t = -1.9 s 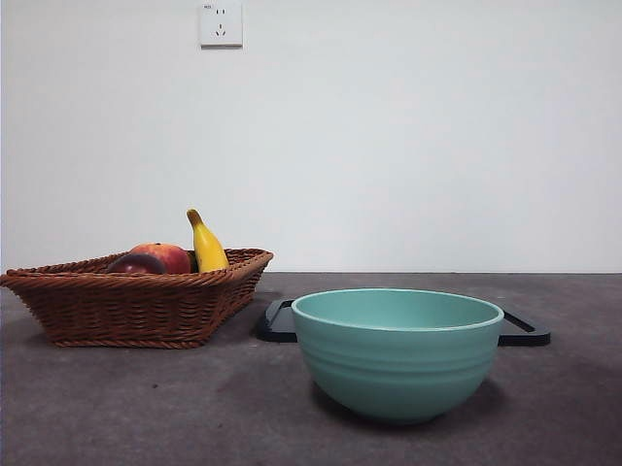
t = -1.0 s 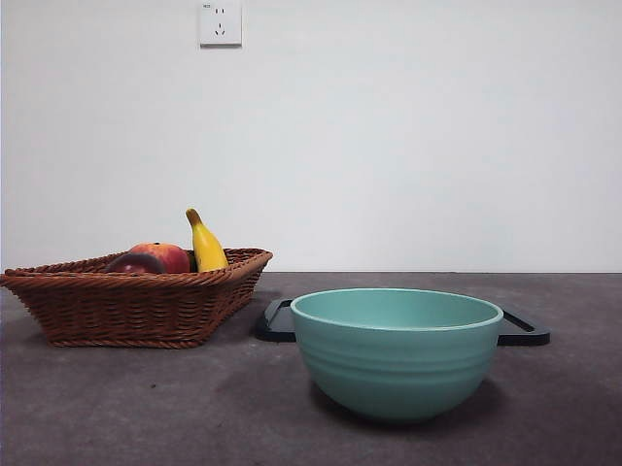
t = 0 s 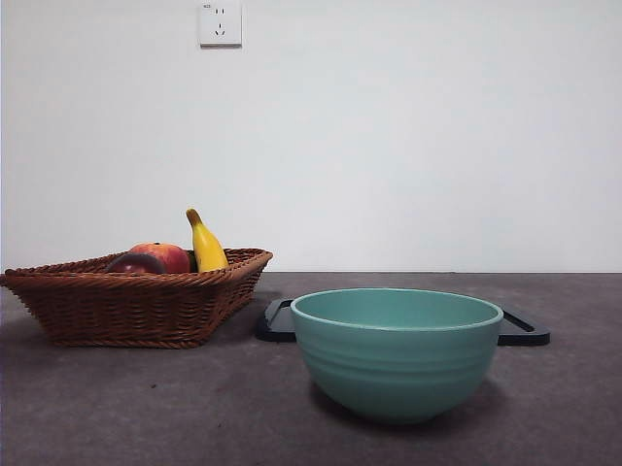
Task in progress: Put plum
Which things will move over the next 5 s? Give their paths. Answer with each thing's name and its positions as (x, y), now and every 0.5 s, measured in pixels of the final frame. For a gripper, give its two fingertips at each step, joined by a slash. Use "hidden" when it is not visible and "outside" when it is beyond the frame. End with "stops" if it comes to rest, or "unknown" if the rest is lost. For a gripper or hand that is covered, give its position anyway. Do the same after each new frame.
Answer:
dark red plum: (137, 282) (137, 282) (137, 282) (137, 282) (137, 282) (137, 282) (137, 281) (160, 265) (273, 196) (360, 222) (392, 322)
left gripper: outside outside outside outside (76, 158)/(147, 134) (101, 248)/(169, 240) (112, 295)/(175, 292) (141, 278)/(192, 271) (248, 211)/(309, 191) (338, 237)/(401, 226) (379, 330)/(435, 342)

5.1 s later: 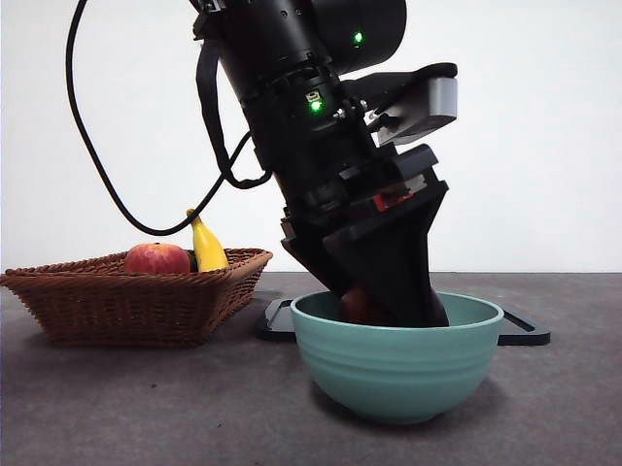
dark red plum: (394, 329) (397, 336) (397, 336) (397, 336) (397, 336) (397, 336) (397, 336) (395, 336) (389, 239) (389, 219) (381, 281)
teal ribbed bowl: (398, 353) (398, 354) (398, 354) (398, 354) (398, 354) (398, 354) (398, 354) (396, 354) (383, 253) (385, 230) (381, 290)
left gripper: (381, 335)/(436, 348) (376, 330)/(437, 346) (322, 116)/(379, 92) (113, 28)/(165, 2) (45, 42)/(87, 0) (45, 42)/(87, 0) (45, 42)/(87, 0) (46, 42)/(88, 0) (47, 42)/(88, 0) (48, 41)/(90, 0) (53, 40)/(94, 0)
right gripper: outside outside outside outside outside (549, 34)/(607, 110) (465, 231)/(522, 261) (441, 309)/(466, 314) (429, 233)/(442, 235) (428, 216)/(436, 219) (418, 269)/(430, 271)

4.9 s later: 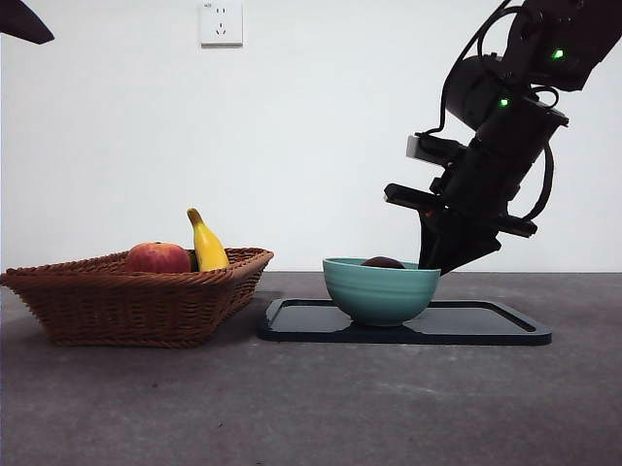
left gripper: (52, 40)/(94, 0) (53, 40)/(95, 0) (53, 40)/(95, 0) (54, 40)/(96, 0) (68, 35)/(111, 0) (104, 24)/(151, 0) (248, 74)/(299, 14) (336, 189)/(387, 168) (358, 276)/(406, 271) (365, 282)/(409, 277) (370, 278)/(410, 274)
right gripper: (420, 278)/(428, 280) (410, 201)/(448, 210) (503, 16)/(549, 38) outside outside outside outside outside outside outside outside

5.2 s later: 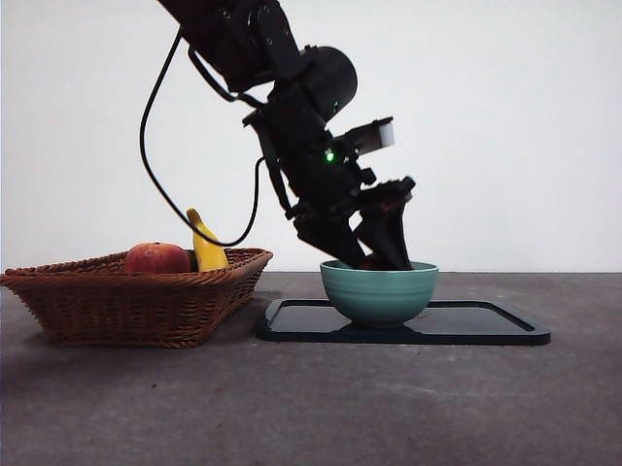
dark red plum: (384, 278) (365, 144) (266, 104) (148, 95) (129, 219) (130, 280) stops
left gripper: (371, 275)/(410, 271) (346, 140)/(386, 132) (243, 98)/(288, 86) (121, 88)/(172, 74) (112, 208)/(152, 199) (122, 277)/(162, 277) (116, 249)/(166, 247) (113, 143)/(162, 110) (81, 51)/(125, 0) (37, 43)/(78, 0) (38, 43)/(78, 0)

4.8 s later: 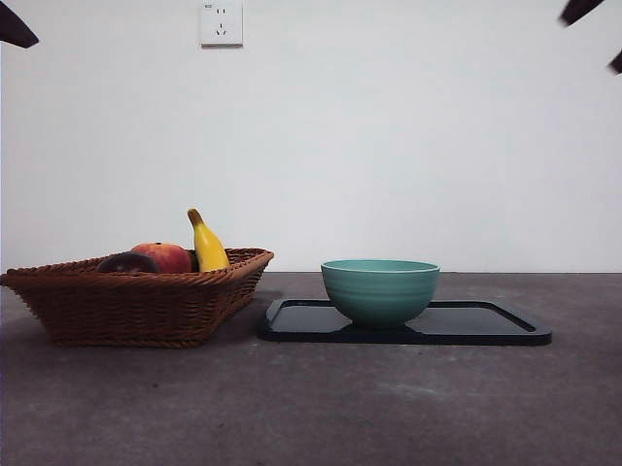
teal ribbed bowl: (379, 291) (379, 291) (379, 291) (382, 290) (390, 224) (409, 159) (411, 242) (402, 340) (401, 352) stops
left gripper: (38, 43)/(78, 0) (38, 43)/(78, 0) (38, 43)/(78, 0) (38, 43)/(78, 0) (38, 43)/(78, 0) (38, 43)/(78, 0) (38, 43)/(78, 0) (37, 43)/(77, 0) (36, 44)/(77, 0) (29, 46)/(69, 0) (25, 48)/(66, 0)
right gripper: (563, 22)/(611, 69) (455, 154)/(502, 179) (426, 233)/(467, 250) (421, 275)/(442, 283) (433, 218)/(441, 221) (457, 144)/(469, 148) (459, 213)/(475, 216) (445, 307)/(461, 308) (427, 298)/(473, 303) (481, 81)/(531, 113) (586, 60)/(618, 102)

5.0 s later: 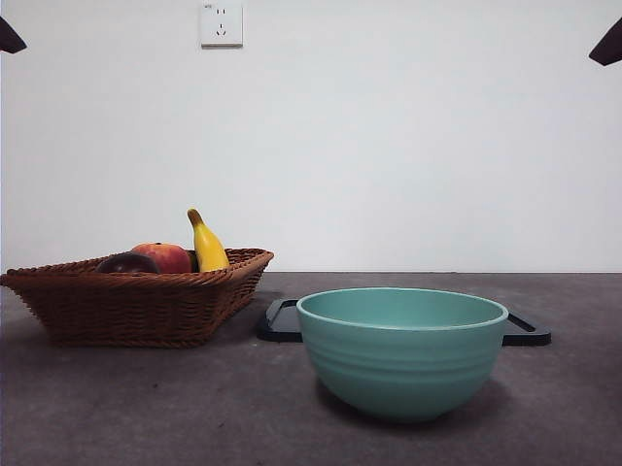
right gripper: (591, 60)/(620, 102) (586, 55)/(620, 96) (571, 27)/(620, 68) stops

